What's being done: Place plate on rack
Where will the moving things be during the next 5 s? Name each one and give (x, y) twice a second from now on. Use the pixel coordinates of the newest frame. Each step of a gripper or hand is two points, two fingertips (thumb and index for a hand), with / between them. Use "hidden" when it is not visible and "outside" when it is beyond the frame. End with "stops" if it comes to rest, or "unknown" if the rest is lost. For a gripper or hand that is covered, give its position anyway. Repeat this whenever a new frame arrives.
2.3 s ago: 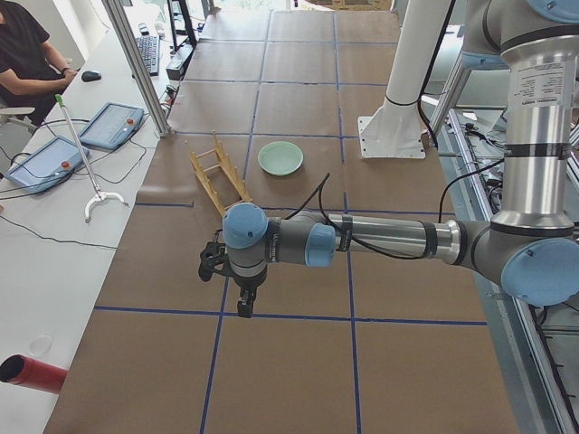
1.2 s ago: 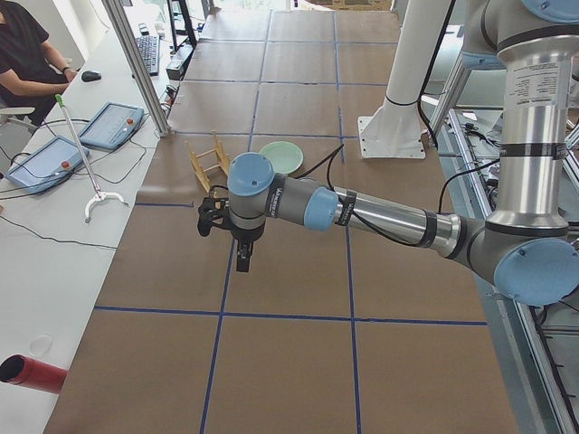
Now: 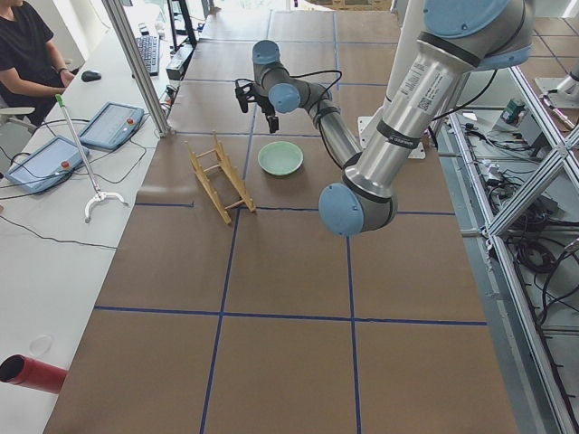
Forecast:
light green plate: (280, 158) (280, 158) (280, 158) (280, 158) (280, 158) (281, 158) (282, 157) (267, 142) (247, 121) (222, 102) (197, 97)
robot's left gripper: (272, 134)/(265, 115) (285, 140)/(278, 125) (282, 146)/(277, 133) (280, 150)/(275, 137) (279, 152)/(274, 140) (278, 150)/(276, 142) (278, 147)/(278, 146) (273, 126)/(272, 126) (248, 96)/(248, 96) (218, 76)/(218, 75) (189, 67)/(189, 66)

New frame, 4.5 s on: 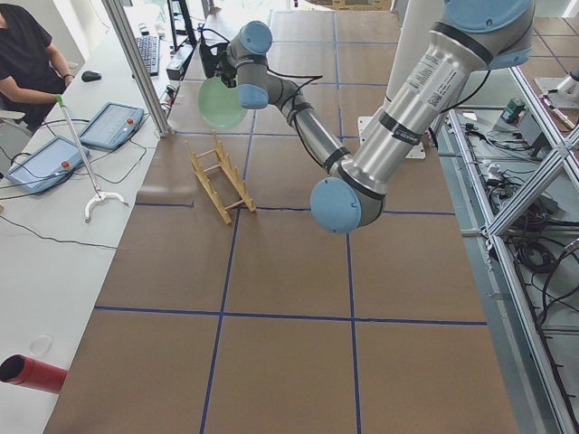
light green plate: (223, 102) (198, 97) (183, 97) (189, 106) (197, 116) (198, 122) (197, 124) (196, 126) (197, 129) (199, 133) (200, 137)
human hand on the left: (61, 97)/(65, 101) (61, 97)/(65, 101) (61, 97)/(65, 101) (61, 97)/(65, 101) (61, 97)/(65, 101) (61, 97)/(65, 101) (61, 97)/(65, 101) (61, 97)/(65, 101) (64, 93)/(67, 97) (59, 81)/(62, 83) (36, 55)/(37, 52)
robot's left gripper: (219, 77)/(219, 76) (190, 67)/(190, 66) (181, 68)/(180, 67) (189, 80)/(189, 79) (198, 92)/(198, 91) (196, 100)/(196, 99) (195, 104)/(195, 103) (194, 102)/(194, 101) (194, 106)/(194, 105) (199, 112)/(198, 112) (200, 118)/(199, 117)

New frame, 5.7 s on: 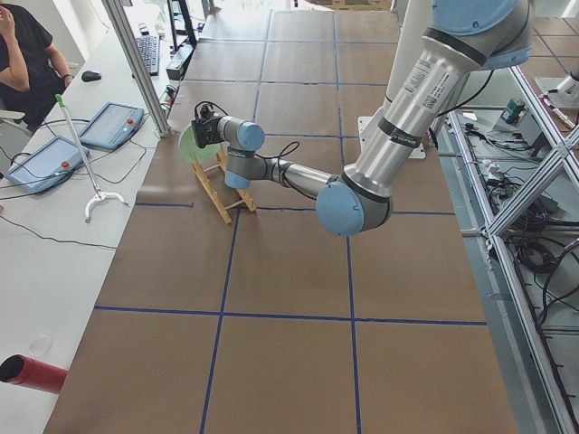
white reacher tool with green handle: (87, 163) (87, 163) (87, 163) (87, 163) (87, 159) (86, 158) (86, 157) (86, 157) (86, 157) (86, 157) (79, 150)
human hand on the left: (3, 17)/(2, 7) (3, 16)/(2, 6) (32, 54)/(33, 54) (63, 94)/(66, 105) (60, 92)/(66, 104) (59, 92)/(65, 103) (59, 91)/(65, 103) (60, 90)/(66, 102) (59, 91)/(65, 102) (58, 91)/(65, 103) (48, 87)/(57, 98)
robot's left gripper: (199, 120)/(199, 119) (202, 126)/(198, 106) (193, 110)/(189, 83) (183, 118)/(181, 89) (181, 159)/(185, 135) (174, 221)/(189, 197) (219, 312)/(236, 281) (266, 343)/(276, 308) (265, 319)/(271, 284) (262, 328)/(268, 292) (260, 328)/(266, 293)

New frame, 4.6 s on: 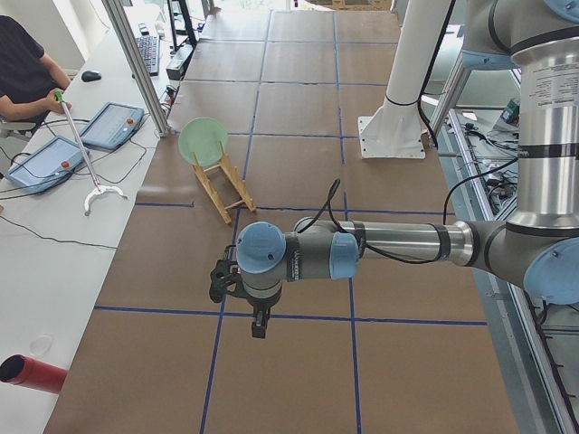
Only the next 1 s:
white reacher tool with green handle: (86, 157) (76, 147) (68, 138)
human hand on the left: (58, 91)/(65, 103) (45, 86)/(54, 96) (33, 80)/(43, 90)

